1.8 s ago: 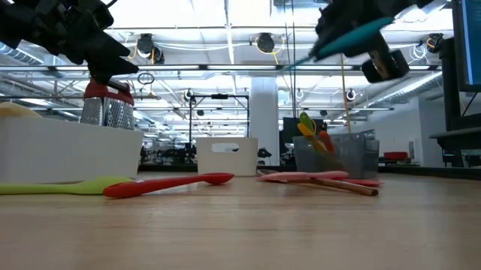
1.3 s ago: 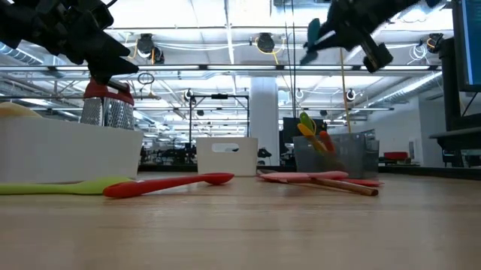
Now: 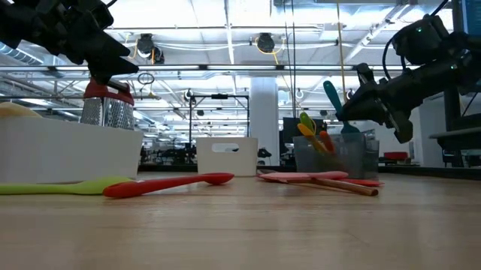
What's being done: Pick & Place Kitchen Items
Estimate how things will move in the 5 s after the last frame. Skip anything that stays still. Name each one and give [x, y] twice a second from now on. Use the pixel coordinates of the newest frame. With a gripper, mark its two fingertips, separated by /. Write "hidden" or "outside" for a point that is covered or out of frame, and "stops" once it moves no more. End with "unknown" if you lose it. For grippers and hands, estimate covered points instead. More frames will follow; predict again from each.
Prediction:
teal spatula: [341, 113] [343, 123] [337, 141] stops
robot's left gripper: [139, 68]/[129, 52] [139, 68]/[129, 52] [139, 68]/[129, 52] [141, 63]/[131, 47] [144, 55]/[135, 36] stops
robot's right gripper: [335, 116]/[336, 118] [338, 123]/[341, 128] [329, 99]/[332, 108] [326, 58]/[326, 61] [336, 3]/[336, 3] outside outside [324, 43]/[320, 48] [323, 96]/[308, 101] [328, 136]/[308, 137] [334, 147]/[314, 143]

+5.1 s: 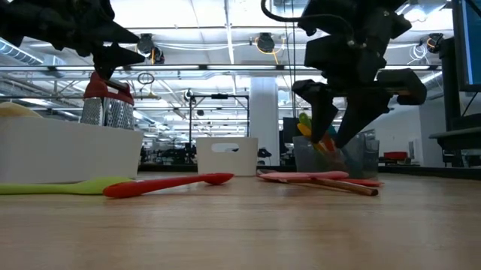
pink spatula: [304, 176] [304, 176] [298, 177] [298, 175] [285, 132] [267, 78] [250, 24] [264, 47] [290, 64] [322, 79] [336, 99]
robot's left gripper: [145, 58]/[139, 39] [146, 60]/[142, 43] [146, 60]/[142, 43] [146, 60]/[142, 43] [146, 60]/[142, 43] [146, 60]/[142, 43] [146, 61]/[142, 44] [147, 62]/[144, 47] [148, 64]/[146, 53] stops
robot's right gripper: [336, 147]/[315, 143] [337, 157]/[314, 151] [330, 189]/[307, 180] [322, 185]/[319, 184] [315, 163]/[313, 162] [287, 95]/[286, 95] [246, 28]/[246, 30] [238, 34]/[238, 36] [283, 66]/[283, 68] [312, 70]/[312, 71] [327, 97]/[327, 98]

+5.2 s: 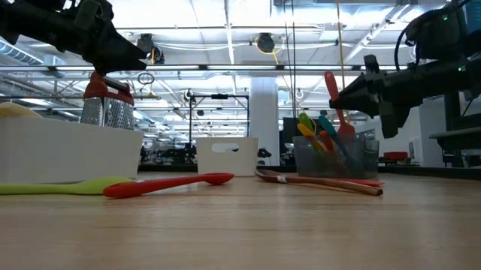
pink spatula: [339, 106] [340, 112] [341, 118] [337, 130] [331, 143] stops
robot's right gripper: [328, 103]/[329, 105] [333, 117]/[333, 119] [332, 115]/[334, 122] [325, 90]/[326, 100] [321, 66]/[320, 77] outside/[306, 8] outside [302, 56]/[302, 59] [312, 90]/[312, 90] [308, 101]/[307, 102] [309, 97]/[306, 106]

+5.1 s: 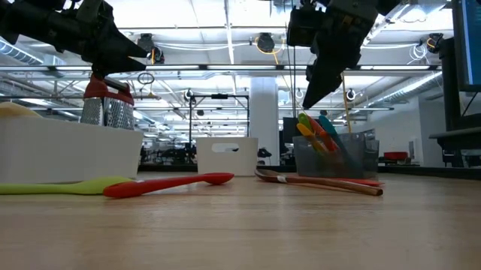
robot's right gripper: [309, 96]/[306, 107] [309, 94]/[306, 105] [296, 85]/[294, 97] [293, 91]/[292, 99] [306, 110]/[305, 118] [302, 140]/[306, 144] [304, 160]/[311, 160] [309, 166]/[319, 166] [309, 166]/[319, 168] [296, 152]/[305, 153] [327, 118]/[329, 122]

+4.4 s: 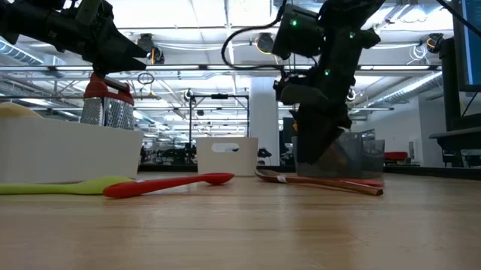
red spatula: [333, 181] [333, 181] [333, 181] [333, 181] [334, 181] [340, 181] [347, 181] stops
robot's right gripper: [301, 161]/[310, 163] [309, 118]/[313, 122] [334, 140]/[340, 143] [328, 165]/[335, 166] [333, 180]/[340, 177] [362, 198]/[369, 195] [384, 204]/[389, 200] [381, 203]/[386, 200] [375, 202]/[382, 198] [376, 196]/[379, 195] [372, 183]/[372, 183]

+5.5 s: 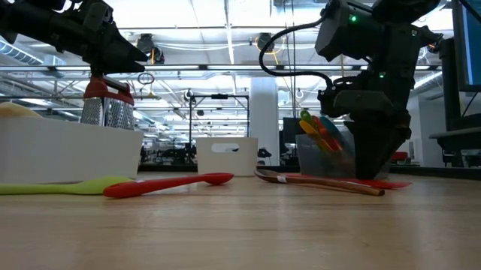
teal spatula: [343, 142] [343, 142] [351, 144] [356, 145] stops
pink spatula: [334, 143] [336, 143] [346, 146] [352, 146] stops
red spatula: [350, 181] [349, 181] [347, 181] [348, 181] [349, 180] [348, 171] [347, 162] [332, 116] [312, 62] [337, 82] [340, 102]
translucent grey bin: [344, 154] [346, 154] [365, 155] [377, 156] stops
yellow utensil: [325, 146] [327, 146] [337, 147] [343, 148] stops
green utensil: [324, 140] [325, 140] [336, 140] [343, 142] stops
orange utensil: [336, 150] [337, 150] [347, 151] [353, 151] stops
robot's left gripper: [146, 68]/[148, 58] [146, 68]/[148, 58] [146, 68]/[148, 58] [146, 68]/[148, 58] [146, 68]/[148, 58] [146, 68]/[148, 58] [146, 68]/[148, 58] [146, 68]/[148, 58] [146, 68]/[148, 58] [147, 65]/[149, 55] [150, 51]/[152, 39]
robot's right gripper: [362, 181]/[367, 182] [356, 178]/[366, 182] [372, 202]/[380, 200] [399, 215]/[405, 210] [407, 211]/[407, 210] [396, 203]/[396, 203] [367, 164]/[367, 164] [357, 146]/[357, 146] [321, 60]/[321, 60] [365, 87]/[365, 87] [361, 97]/[361, 97]

